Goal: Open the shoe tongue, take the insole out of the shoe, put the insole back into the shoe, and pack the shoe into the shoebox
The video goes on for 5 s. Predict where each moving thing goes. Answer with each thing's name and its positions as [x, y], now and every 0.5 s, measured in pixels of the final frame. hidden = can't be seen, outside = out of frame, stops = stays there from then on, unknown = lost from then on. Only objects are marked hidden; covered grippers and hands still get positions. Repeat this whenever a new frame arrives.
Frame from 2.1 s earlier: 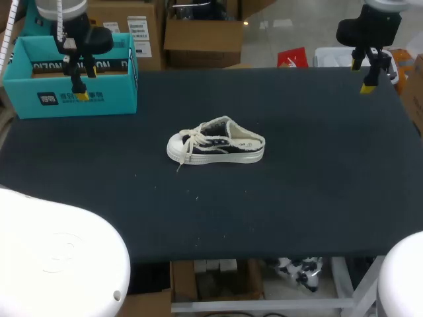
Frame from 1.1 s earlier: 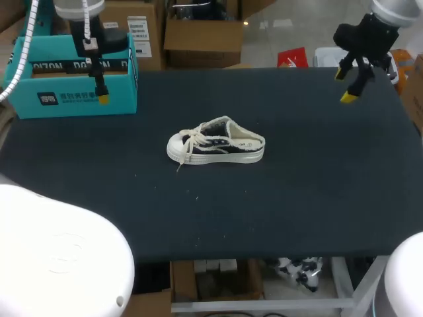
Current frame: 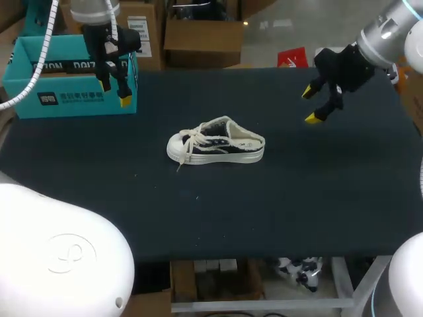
robot's left gripper: [116, 93] [145, 105] [165, 113] [173, 117] [177, 118] [180, 119] [186, 118] [210, 116] [219, 122] stops
robot's right gripper: [309, 106] [283, 122] [269, 138] [261, 141] [257, 144] [252, 147] stops

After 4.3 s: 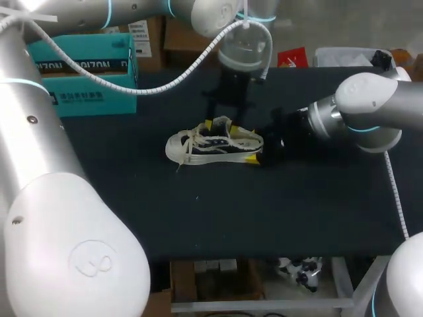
robot's left gripper: [220, 125] [219, 126] [206, 123] [182, 130] [189, 125] [202, 108] [212, 109] [217, 120] [218, 131] [219, 142] [217, 148]

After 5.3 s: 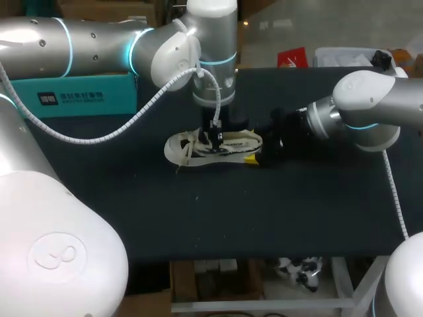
blue and white insole: [216, 147] [216, 147] [216, 146] [216, 146] [216, 144] [216, 143] [218, 140] [221, 135] [225, 130] [230, 114] [233, 99]
robot's left gripper: [217, 152] [217, 152] [216, 152] [216, 147] [216, 142] [218, 139] [218, 139] [220, 130] [224, 124] [228, 106] [233, 89]
robot's right gripper: [250, 148] [250, 148] [250, 148] [250, 147] [250, 147] [250, 146] [250, 146] [250, 147] [250, 147] [250, 147] [263, 148]

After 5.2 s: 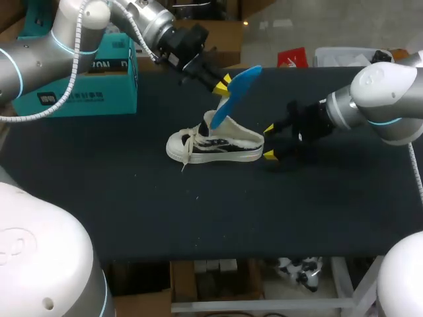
black and white canvas shoe: [215, 141] [215, 141] [215, 141] [215, 141] [215, 141] [215, 141] [216, 145] [217, 150] [219, 155] stops
blue and white insole: [233, 96] [206, 92] [173, 106] [145, 119] [142, 123] [145, 123] [156, 114] [168, 102] [181, 90] stops
robot's left gripper: [229, 87] [201, 84] [164, 97] [139, 110] [135, 115] [137, 116] [151, 100] [171, 80] [177, 80] [174, 81] [178, 81]
robot's right gripper: [269, 143] [260, 117] [237, 110] [226, 115] [224, 120] [224, 122] [225, 121] [224, 131] [230, 138] [235, 137] [245, 130]

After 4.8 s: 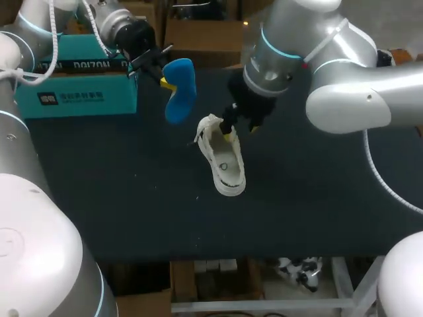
blue and white insole: [180, 90] [182, 92] [188, 94] [194, 96] [202, 94] [209, 101] [215, 119] [218, 129] [222, 138] [227, 147] [232, 155]
robot's left gripper: [176, 80] [178, 82] [181, 94] [188, 92] [199, 86] [205, 93] [209, 111] [211, 119] [222, 128] [227, 137] [228, 142]
robot's right gripper: [241, 131] [246, 131] [263, 132] [266, 137] [268, 136] [269, 136] [267, 142] [261, 140] [252, 146] [247, 149] [247, 149]

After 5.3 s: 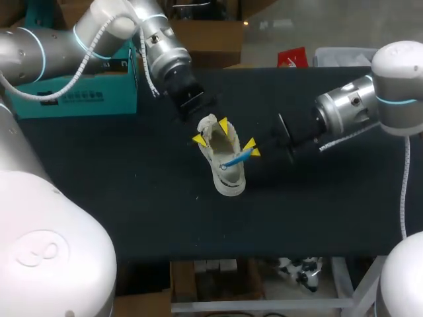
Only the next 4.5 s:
robot's left gripper: [216, 135] [196, 117] [195, 114] [192, 125] [192, 131] [199, 140] [210, 152] [218, 155] stops
robot's right gripper: [249, 153] [249, 159] [248, 158] [248, 155] [248, 154] [246, 153] [241, 158] [239, 159] [242, 158] [243, 158]

